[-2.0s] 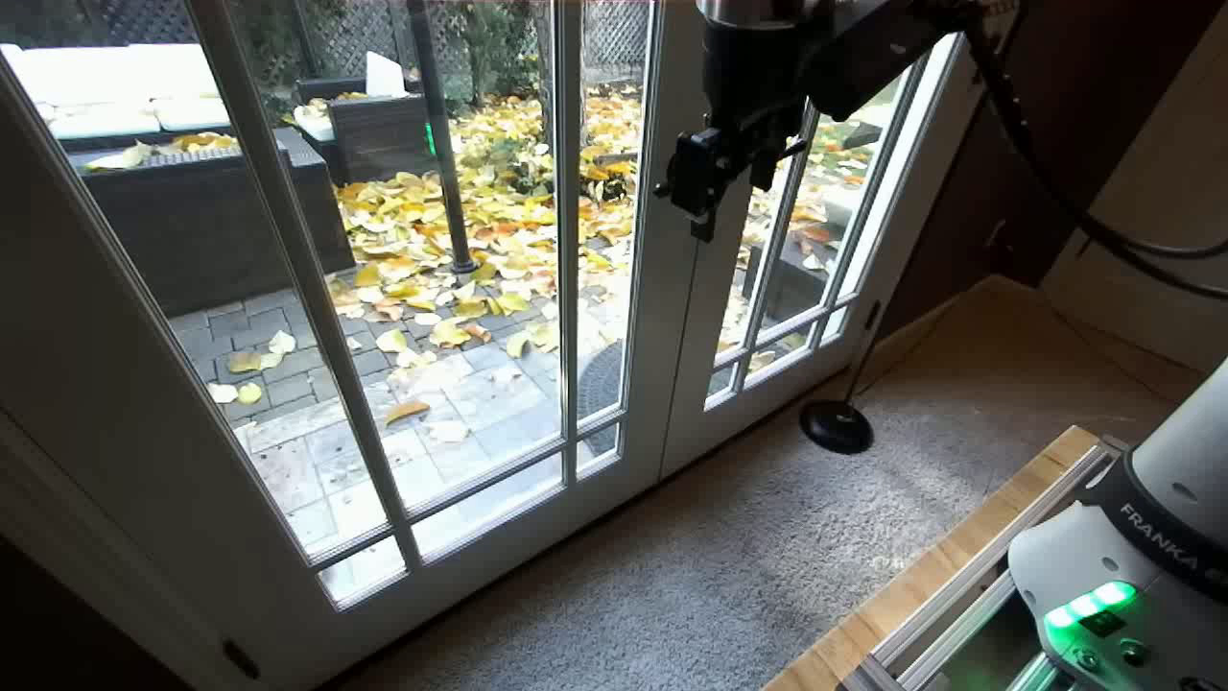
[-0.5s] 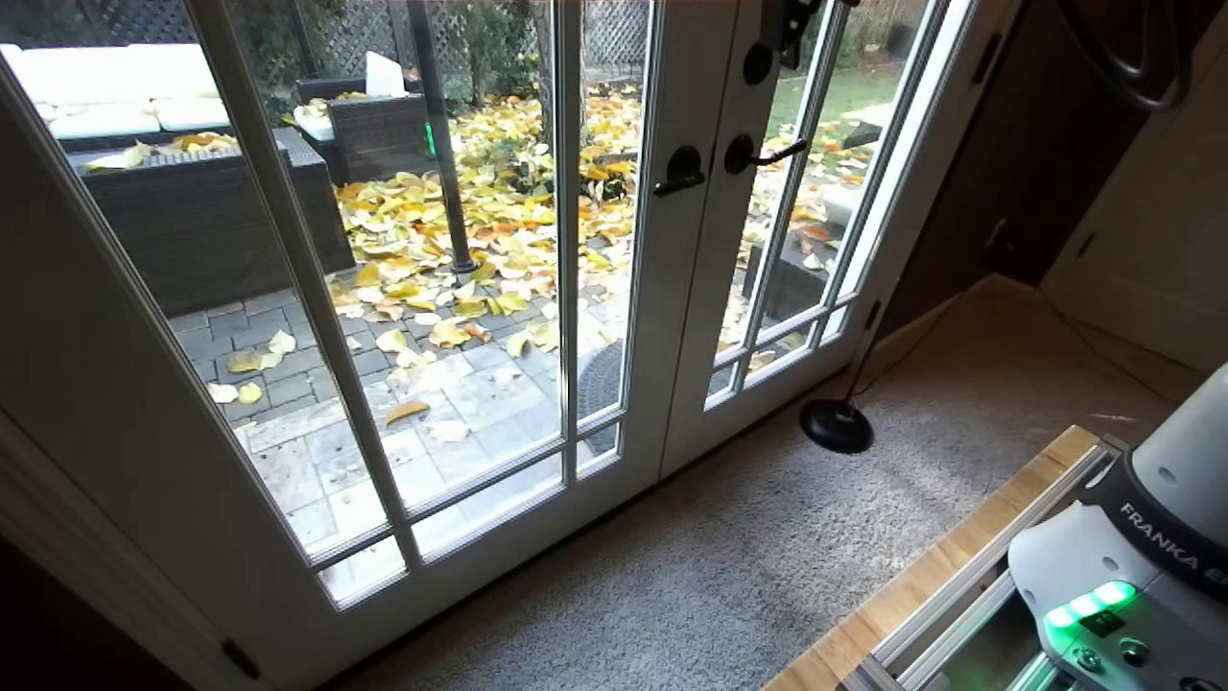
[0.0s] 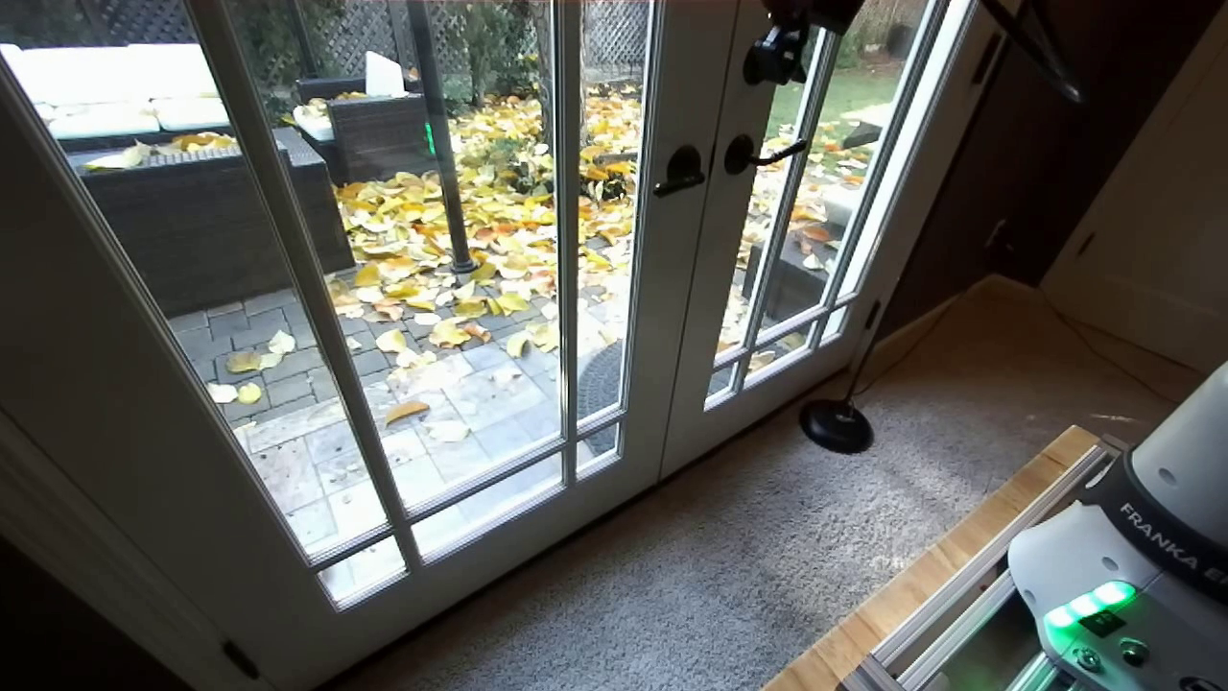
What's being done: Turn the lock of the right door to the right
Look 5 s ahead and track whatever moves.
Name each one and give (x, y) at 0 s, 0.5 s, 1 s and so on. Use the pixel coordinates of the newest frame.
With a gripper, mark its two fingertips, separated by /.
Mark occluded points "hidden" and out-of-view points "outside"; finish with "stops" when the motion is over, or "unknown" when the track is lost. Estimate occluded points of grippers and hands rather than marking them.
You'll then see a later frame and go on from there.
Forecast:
gripper: (847, 4)/(804, 77) (835, 17)/(796, 89) outside/(800, 65) outside/(807, 71) (804, 18)/(782, 82) (797, 34)/(784, 68) (790, 48)/(777, 84) (772, 66)/(763, 90) (770, 67)/(766, 83) stops

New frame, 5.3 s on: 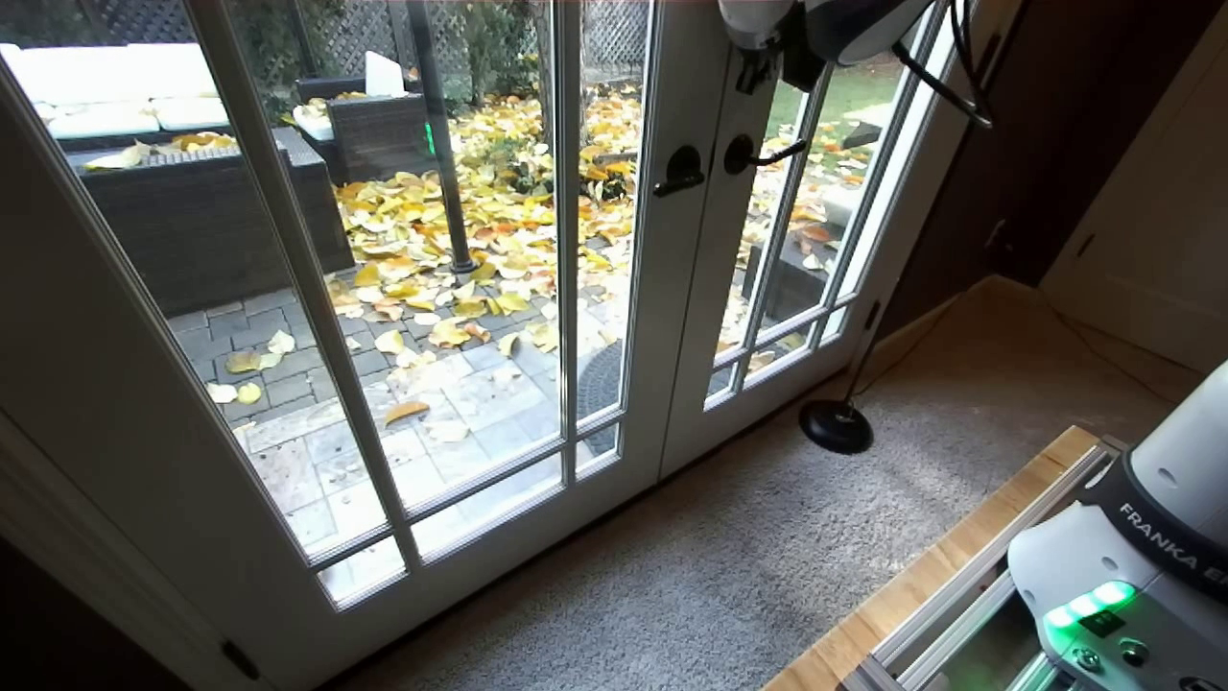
gripper: (772, 72)/(768, 79) (766, 72)/(762, 78) (786, 55)/(781, 62) (803, 31)/(786, 65) (799, 57)/(787, 87) (774, 59)/(765, 81) (771, 73)/(768, 82) (771, 76)/(767, 83) (770, 82)/(765, 86) stops

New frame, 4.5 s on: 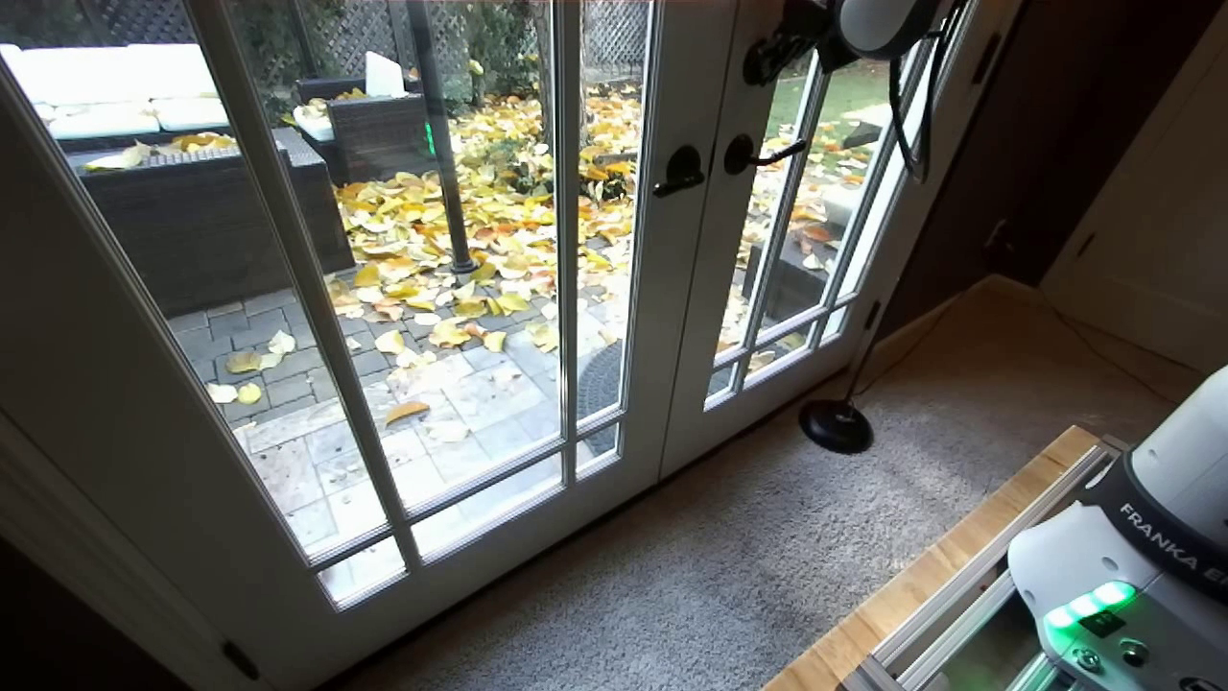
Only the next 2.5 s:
gripper: (769, 84)/(763, 87) (768, 86)/(762, 87) (768, 88)/(764, 87) (773, 84)/(770, 81) (778, 61)/(764, 57) (814, 47)/(777, 59)

